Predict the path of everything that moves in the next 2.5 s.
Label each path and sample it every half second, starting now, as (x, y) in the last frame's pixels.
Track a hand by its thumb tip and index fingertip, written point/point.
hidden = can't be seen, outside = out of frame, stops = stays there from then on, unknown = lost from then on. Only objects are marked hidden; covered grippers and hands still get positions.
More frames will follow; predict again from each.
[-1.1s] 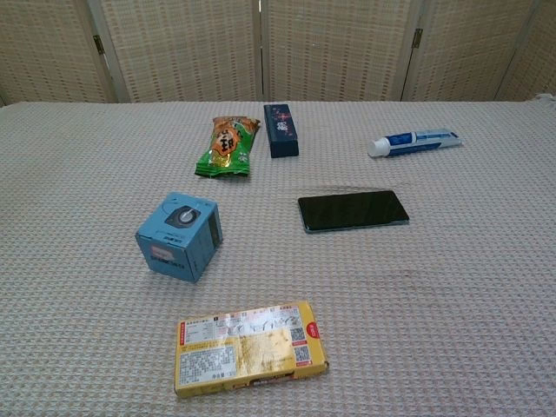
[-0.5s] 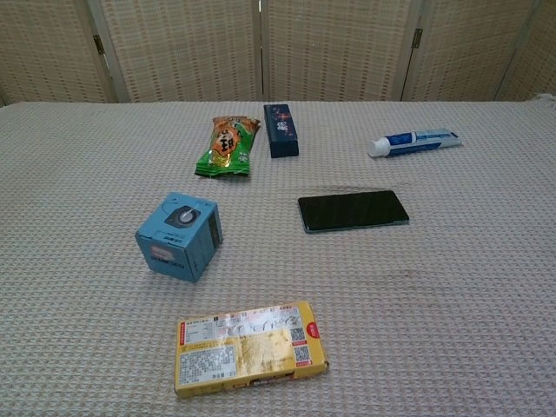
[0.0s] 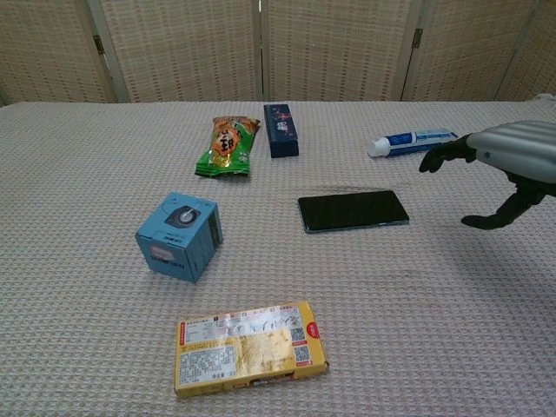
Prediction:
teal smartphone: (353, 211) (353, 211) (352, 210) (350, 206) (353, 203) (365, 211)
robot hand: (463, 221)/(433, 170) (409, 222)/(387, 182) (382, 229)/(363, 193) (373, 221)/(357, 196) (371, 201)/(361, 194) (387, 188)/(375, 184)

